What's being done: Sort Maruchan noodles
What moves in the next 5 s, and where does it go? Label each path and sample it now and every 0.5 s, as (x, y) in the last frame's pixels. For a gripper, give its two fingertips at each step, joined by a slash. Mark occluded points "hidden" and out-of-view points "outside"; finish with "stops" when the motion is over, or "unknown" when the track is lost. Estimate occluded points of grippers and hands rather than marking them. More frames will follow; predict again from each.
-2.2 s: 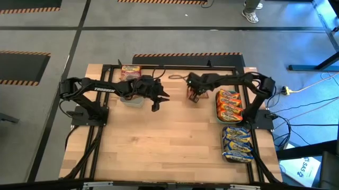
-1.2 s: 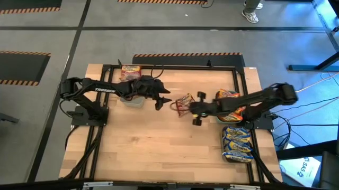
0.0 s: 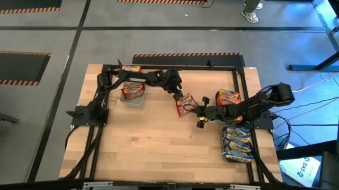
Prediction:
red Maruchan noodle packet: (186, 105) (188, 106) (188, 109) (186, 109) (186, 110) (186, 110) (184, 109) (176, 105) (165, 99) (148, 89) (140, 90)
robot's left gripper: (179, 92)/(183, 97) (182, 96)/(185, 101) (184, 102)/(187, 106) (185, 102)/(187, 106) (183, 102)/(185, 107) (184, 103)/(185, 105) (185, 105)/(185, 105) (178, 100)/(178, 100) (170, 98)/(170, 98) (151, 88)/(151, 88) (138, 87)/(138, 88)

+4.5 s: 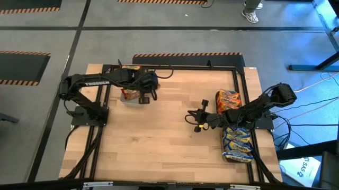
red Maruchan noodle packet: (148, 89) (140, 90) (133, 92) (132, 91) (132, 91) (134, 93) (136, 94) stops
red Maruchan noodle packet: (133, 91) (133, 91) (133, 91) (133, 90) (133, 89) hidden hidden hidden (136, 84) stops
robot's left gripper: (151, 88)/(151, 88) (138, 87)/(138, 88) (137, 92)/(137, 92) (134, 88)/(134, 88) (134, 92)/(134, 92) (141, 93)/(141, 93) (144, 88)/(144, 90) (145, 84)/(146, 88) (139, 98)/(141, 102) (143, 100)/(144, 104) (141, 102)/(142, 106)

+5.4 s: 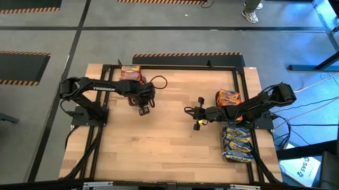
red Maruchan noodle packet: (138, 97) (150, 99) (155, 100) (160, 100) (162, 100) (163, 100) (164, 99) (166, 100) stops
clear plastic container: (138, 93) (150, 95) (156, 96) (160, 97) (163, 96) (163, 95) (165, 94) (166, 94) stops
red Maruchan noodle packet: (138, 85) (151, 87) (156, 89) (160, 90) (165, 90) (165, 90) (167, 89) stops
robot's left gripper: (147, 104)/(147, 104) (159, 110)/(159, 110) (165, 112)/(165, 112) (166, 112)/(166, 112) (166, 112)/(166, 112) (165, 113)/(165, 113) (166, 112)/(166, 113) (167, 105)/(167, 109) (166, 99)/(166, 105) (162, 98)/(162, 104) (163, 97)/(163, 97)
robot's right gripper: (185, 112)/(185, 112) (183, 113)/(183, 113) (178, 113)/(178, 110) (168, 114)/(168, 107) (168, 113)/(168, 112) stops

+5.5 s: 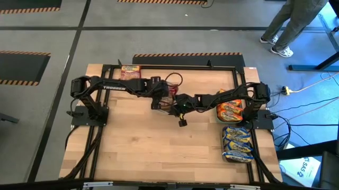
clear plastic container: (167, 98) (166, 98) (166, 98) (165, 98) (165, 98) (167, 98) (170, 98) (172, 93) stops
red Maruchan noodle packet: (169, 90) (168, 90) (167, 90) (167, 90) (166, 90) (170, 91) (173, 90) (176, 87) (175, 86) (173, 86) (171, 85)
robot's left gripper: (162, 94)/(162, 94) (162, 96)/(162, 96) (164, 94)/(164, 95) (164, 92)/(164, 93) (156, 93)/(156, 94) (152, 104)/(152, 106) (158, 105)/(159, 107) (159, 106)/(159, 108) (163, 101)/(163, 102) (165, 101)/(164, 106) (165, 102)/(165, 106)
robot's right gripper: (169, 115)/(169, 115) (170, 116)/(169, 110) (164, 108)/(164, 105) (165, 105)/(165, 105) (165, 105)/(165, 105) (164, 106)/(164, 106) (164, 109)/(164, 109) (165, 100)/(165, 100) (170, 99)/(170, 99) (173, 99)/(173, 99) (170, 103)/(170, 103)

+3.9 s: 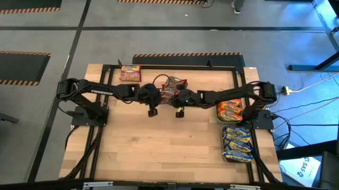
robot's left gripper: (161, 103)/(161, 104) (164, 101)/(164, 106) (165, 101)/(165, 105) (166, 105)/(166, 105) (167, 107)/(167, 107) (167, 108)/(167, 108) (167, 107)/(167, 107) (168, 103)/(167, 108) (161, 93)/(162, 99) (145, 74)/(148, 80) (131, 63)/(136, 66)
robot's right gripper: (169, 100)/(169, 100) (174, 99)/(174, 99) (171, 102)/(171, 102) (169, 103)/(169, 103) (168, 106)/(168, 106) (165, 99)/(165, 99) (165, 99)/(165, 99) (166, 101)/(167, 94) (177, 108)/(176, 99) (185, 120)/(184, 111) (184, 122)/(183, 112)

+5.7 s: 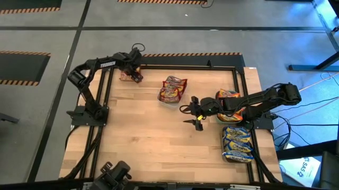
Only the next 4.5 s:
red Maruchan noodle packet: (131, 73) (130, 75) (135, 82) (140, 95) (142, 98) stops
robot's left gripper: (132, 74)/(136, 78) (132, 79)/(135, 82) (137, 85)/(140, 89) (142, 101)/(144, 105) (143, 89)/(144, 94) (144, 84)/(144, 89) (144, 89)/(145, 94) (143, 94)/(144, 97) (144, 96)/(144, 96) (144, 92)/(144, 92)

